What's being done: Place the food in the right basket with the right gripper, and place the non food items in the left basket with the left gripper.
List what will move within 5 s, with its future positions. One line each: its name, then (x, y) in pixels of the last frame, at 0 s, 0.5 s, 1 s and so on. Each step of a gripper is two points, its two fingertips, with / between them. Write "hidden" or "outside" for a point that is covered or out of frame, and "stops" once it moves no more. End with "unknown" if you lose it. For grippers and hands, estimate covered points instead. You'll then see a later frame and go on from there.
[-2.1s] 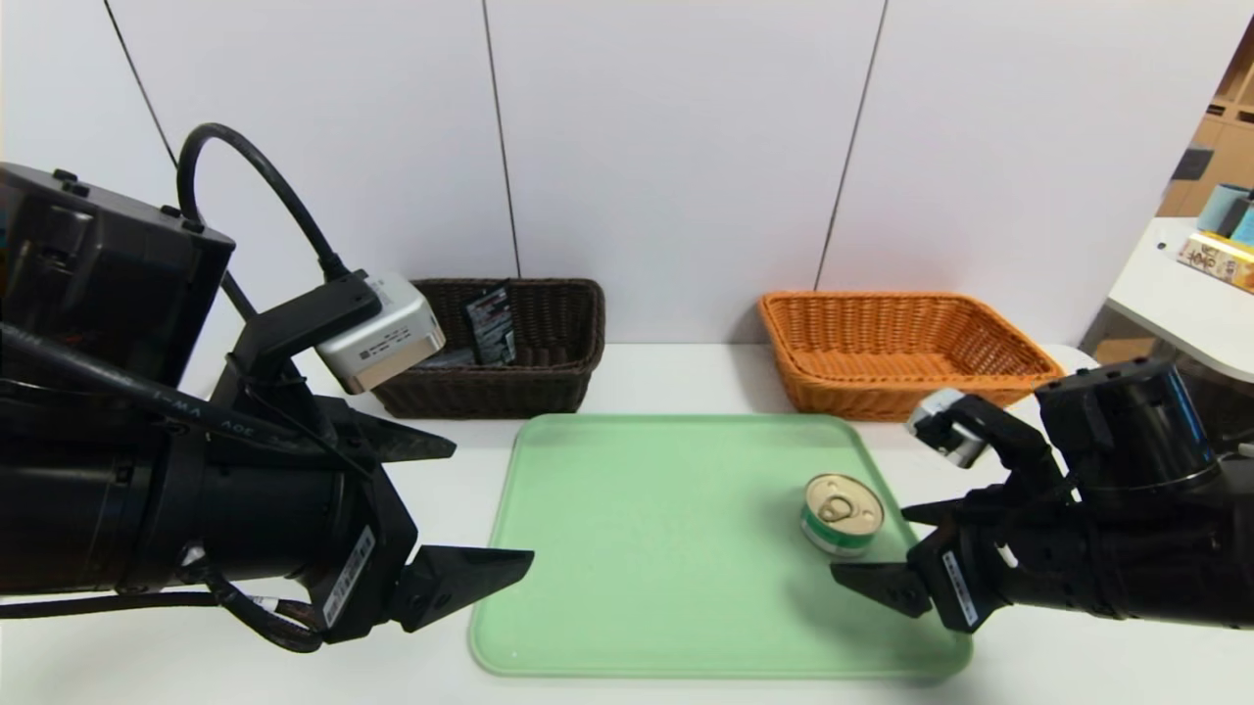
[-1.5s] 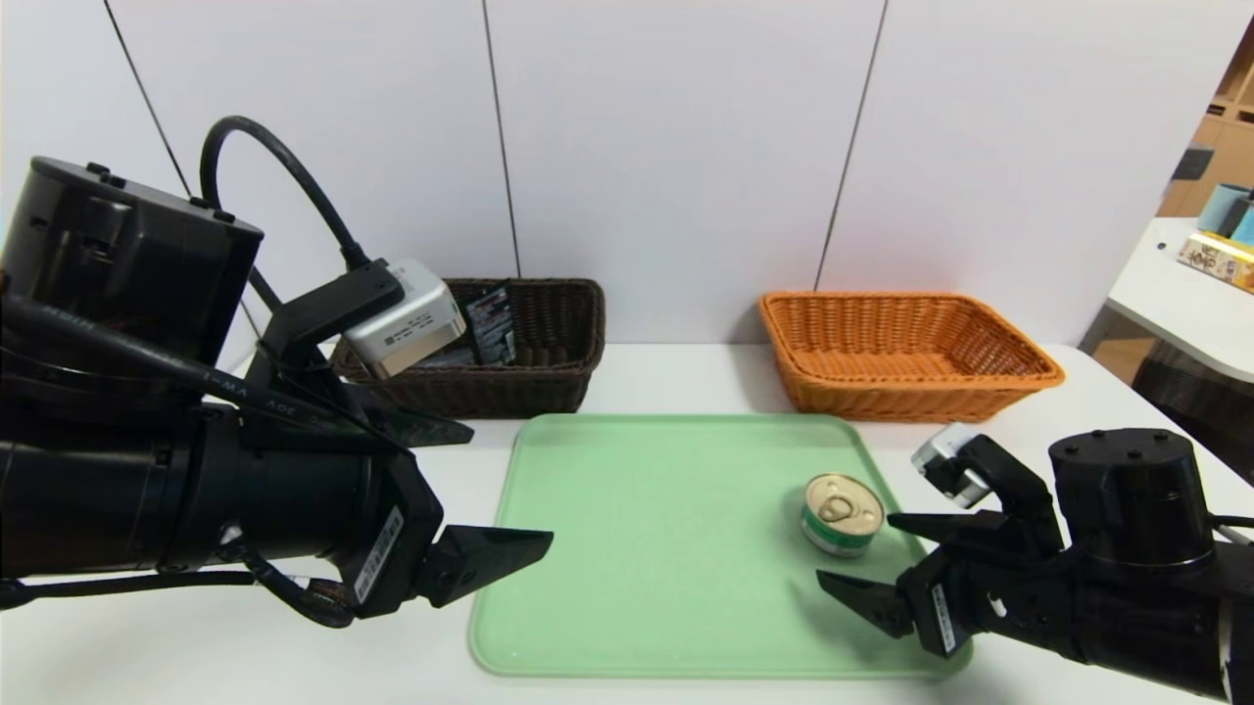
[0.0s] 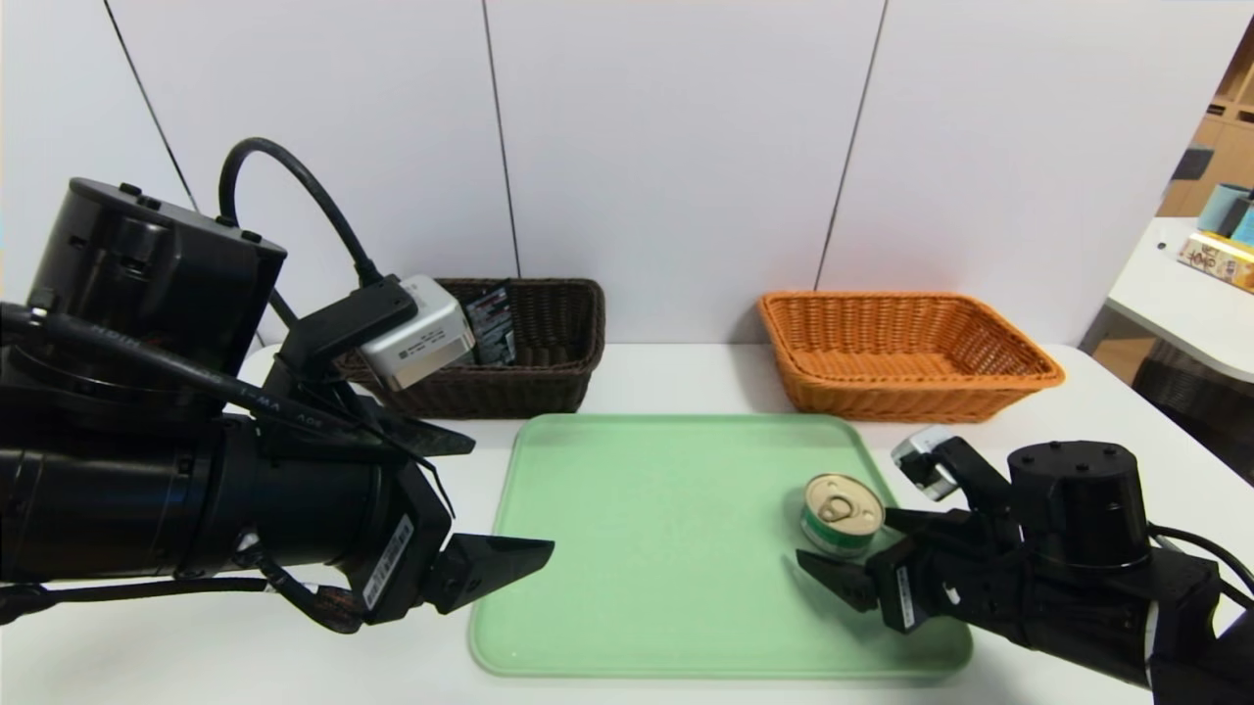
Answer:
green tin can: (841, 513) (841, 513) (841, 513) (841, 513) (841, 513) (841, 513) (842, 512) (844, 511) (843, 483) (838, 410) (872, 344)
robot's right gripper: (804, 548)/(874, 508) (806, 545)/(877, 503) (809, 550)/(880, 509) (800, 541)/(870, 499) (793, 542)/(863, 502) (788, 532)/(857, 494) (789, 526)/(854, 492) (802, 520)/(842, 499) (802, 492)/(843, 472) (796, 429)/(838, 411) (823, 340)/(867, 329)

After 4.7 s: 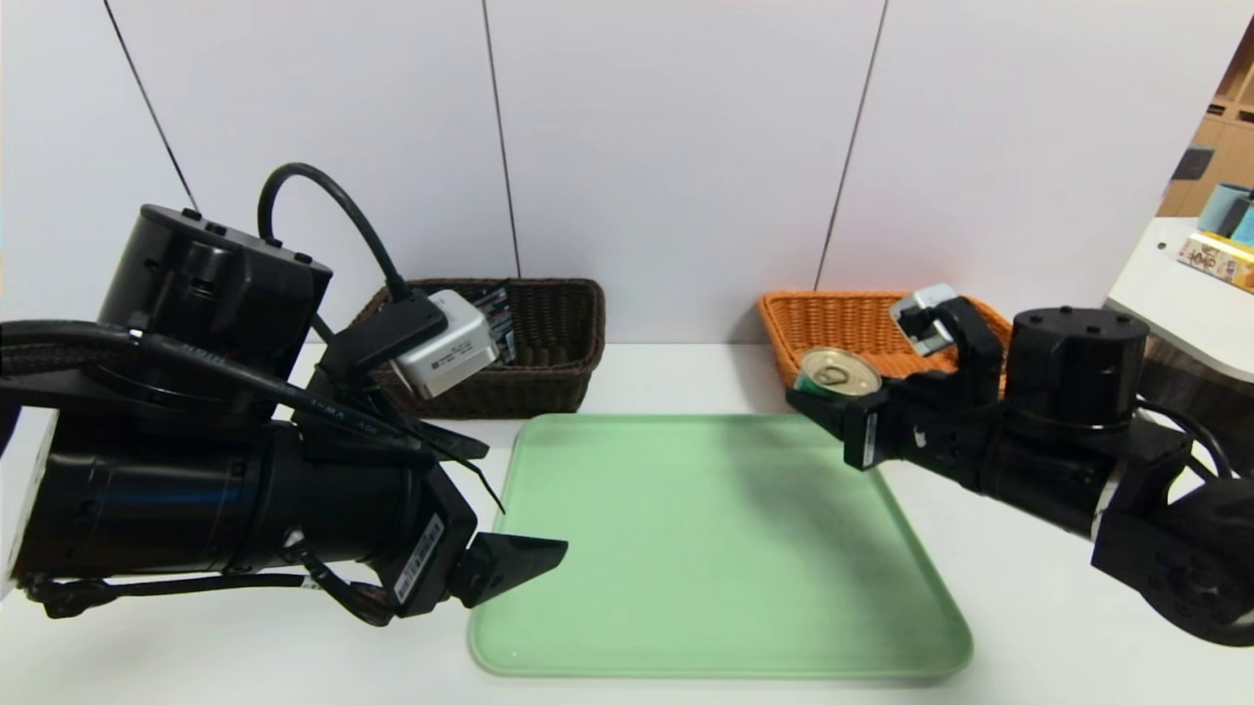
green tin can: (837, 382) (889, 325) (914, 296) (918, 291) (907, 304) (898, 325) (895, 333) (893, 351) stops
robot's left gripper: (485, 454)/(562, 544) (483, 451)/(561, 540) (485, 450)/(563, 538) (488, 449)/(567, 534) (491, 443)/(570, 527) (491, 445)/(570, 525) (490, 446)/(569, 524) (491, 446)/(570, 525) (488, 438)/(567, 517) (445, 402)/(529, 478) (302, 375)/(401, 442)
robot's right gripper: (798, 393)/(840, 378) (844, 327)/(888, 318) (884, 296)/(929, 292) (892, 295)/(936, 293) (887, 304)/(929, 303) (874, 331)/(914, 330) (872, 337)/(912, 335) (863, 336)/(916, 334) (861, 316)/(927, 314) (891, 263)/(973, 264) (982, 299)/(1085, 298)

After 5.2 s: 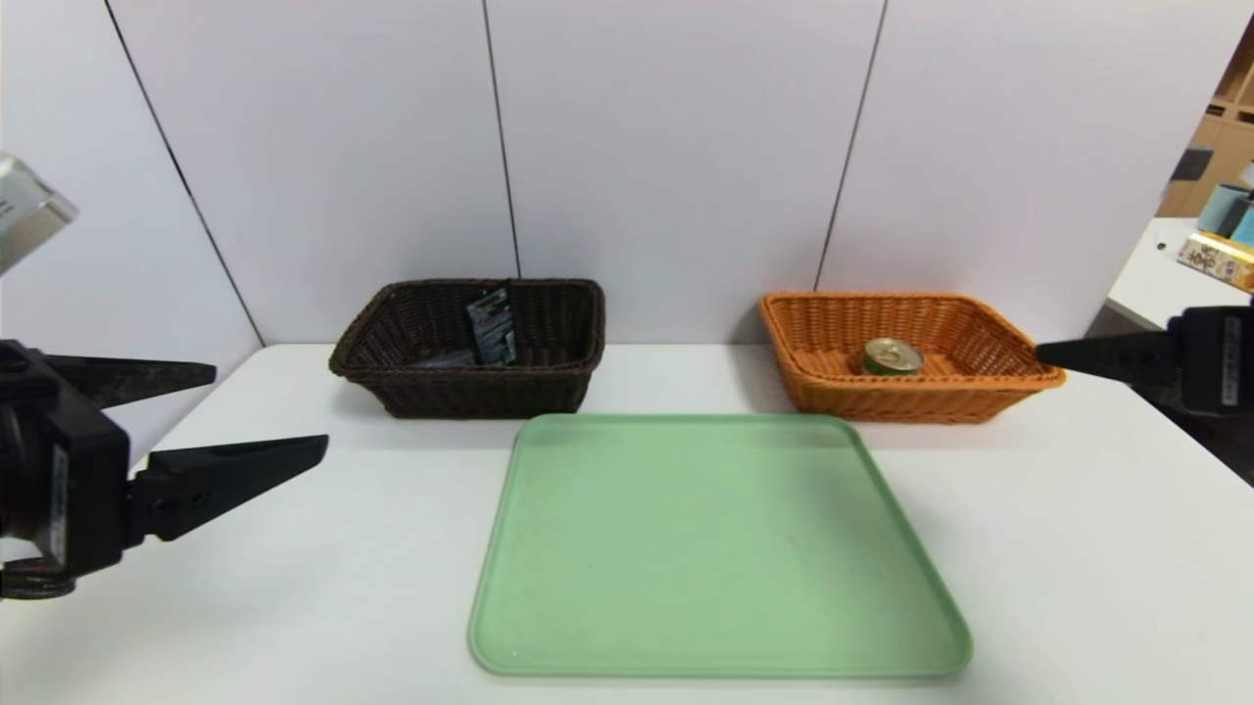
robot's left gripper: (227, 375)/(331, 437) (33, 437)/(164, 489) outside/(77, 517) outside/(29, 545) outside outside/(3, 671) outside outside outside outside outside
robot's right gripper: (1036, 339)/(1148, 335) (1220, 442)/outside outside outside outside outside outside outside outside outside outside

